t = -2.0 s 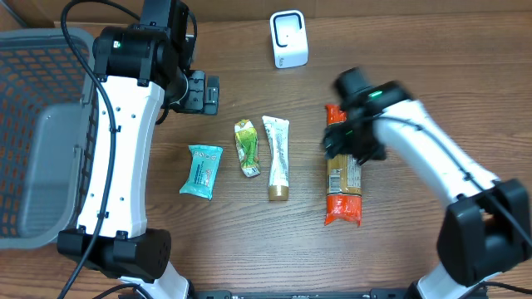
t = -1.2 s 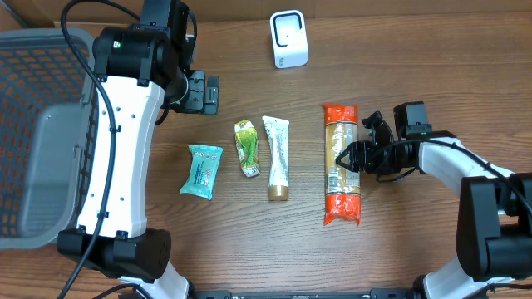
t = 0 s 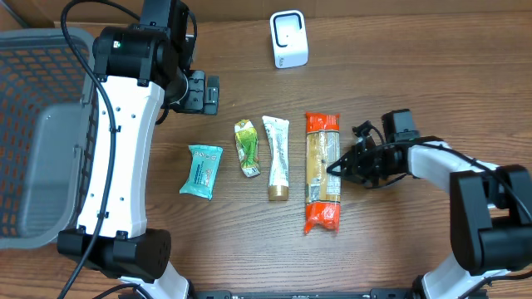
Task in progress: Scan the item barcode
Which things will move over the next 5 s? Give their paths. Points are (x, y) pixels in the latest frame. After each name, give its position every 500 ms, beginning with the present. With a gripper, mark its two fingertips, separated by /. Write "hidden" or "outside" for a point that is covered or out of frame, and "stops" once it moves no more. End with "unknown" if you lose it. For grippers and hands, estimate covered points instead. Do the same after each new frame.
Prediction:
spaghetti pack with orange ends: (322, 173) (327, 136) (331, 99) (342, 71) (345, 52) (319, 27) (301, 16) (294, 16) (291, 29) (413, 55) (424, 110)
robot's right gripper: (329, 172)/(330, 173) (333, 137)/(333, 138) (346, 86)/(346, 86) (335, 91)/(335, 91) (347, 32)/(347, 32) (312, 12)/(313, 12) (291, 8)/(291, 8) (289, 5)/(289, 5) (300, 34)/(300, 33) (417, 62)/(417, 62) (428, 129)/(437, 140)

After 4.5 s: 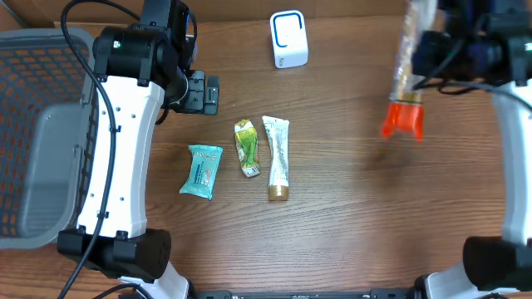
spaghetti pack with orange ends: (413, 55) (424, 110) (431, 149) stops
white tube with gold cap: (278, 158) (278, 158) (278, 158) (278, 158) (278, 158) (278, 158) (289, 152) (300, 145) (300, 146) (302, 149) (306, 152)
robot's right gripper: (417, 62)/(417, 62) (428, 129)/(437, 140) (389, 107)/(418, 127) (290, 148)/(316, 149) (269, 179)/(291, 178) (248, 186)/(262, 184) (278, 195)/(293, 194) (342, 142)/(361, 145) (290, 140)/(318, 154) (293, 155)/(307, 162) (303, 160)/(324, 158)

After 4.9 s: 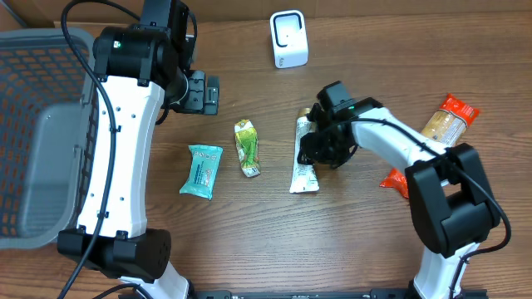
white tube with gold cap: (305, 152) (310, 153) (315, 148) (319, 143) (327, 130) (335, 120) (333, 104) (324, 42) (311, 19) (305, 23) (300, 30)
robot's right gripper: (299, 162)/(317, 161) (309, 151)/(328, 152) (309, 168)/(313, 167) (310, 174)/(311, 174) (327, 145)/(328, 144) (333, 144)/(334, 143) (326, 123)/(327, 123) (318, 44)/(320, 44) (325, 27)/(326, 26) (322, 36)/(323, 36) (320, 37)/(321, 36)

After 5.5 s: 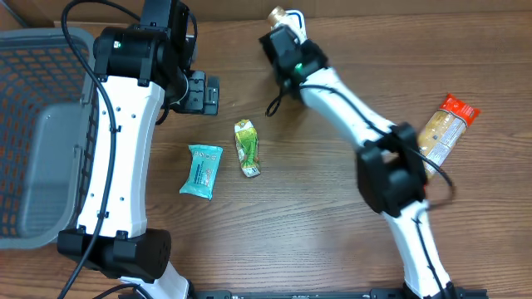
white tube with gold cap: (295, 37) (342, 79) (388, 121) (407, 138) stops
green and yellow pouch: (247, 148) (247, 148) (247, 148) (247, 148) (247, 148) (259, 148) (270, 147) (271, 150) (271, 152) (256, 168) (303, 140)
robot's right gripper: (313, 56)/(314, 55) (392, 92)/(393, 93) (390, 140)/(413, 151) (334, 96)/(372, 103) (237, 153)/(270, 146) (257, 159)/(275, 157) (285, 154)/(303, 150) (277, 144)/(294, 134) (273, 154)/(277, 149) (260, 170)/(260, 170) (316, 148)/(316, 148)

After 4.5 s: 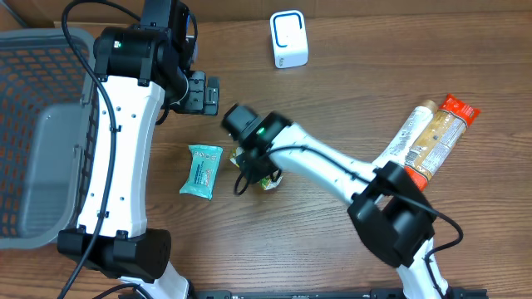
green and yellow pouch: (256, 168) (303, 140) (303, 149) (298, 154) (297, 153) (302, 152) (316, 153) (326, 156) (309, 168) (296, 178) (295, 174)
robot's right gripper: (260, 170)/(260, 170) (316, 148)/(316, 148) (269, 178)/(290, 167) (264, 163)/(291, 153) (288, 146)/(320, 142) (294, 165)/(308, 164) (309, 165)/(309, 165) (329, 171)/(330, 171) (267, 192)/(284, 181) (290, 157)/(316, 152) (302, 169)/(326, 168)

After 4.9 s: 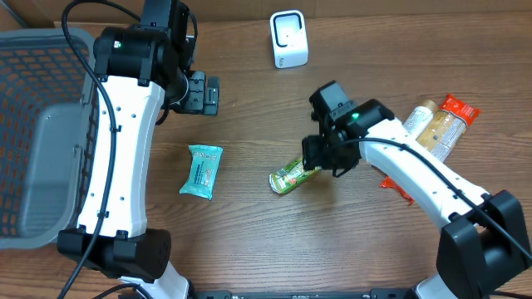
green and yellow pouch: (295, 174) (295, 174) (297, 174) (299, 173) (299, 173) (299, 173) hidden hidden (321, 148) stops
robot's right gripper: (304, 166)/(328, 165) (287, 168)/(314, 176) (293, 176)/(302, 177) (298, 177)/(319, 161) (296, 167)/(320, 161) (305, 182)/(323, 179) (269, 197)/(286, 191) (294, 204)/(315, 198) (347, 134)/(367, 133) (303, 139)/(334, 158) (307, 154)/(327, 171)

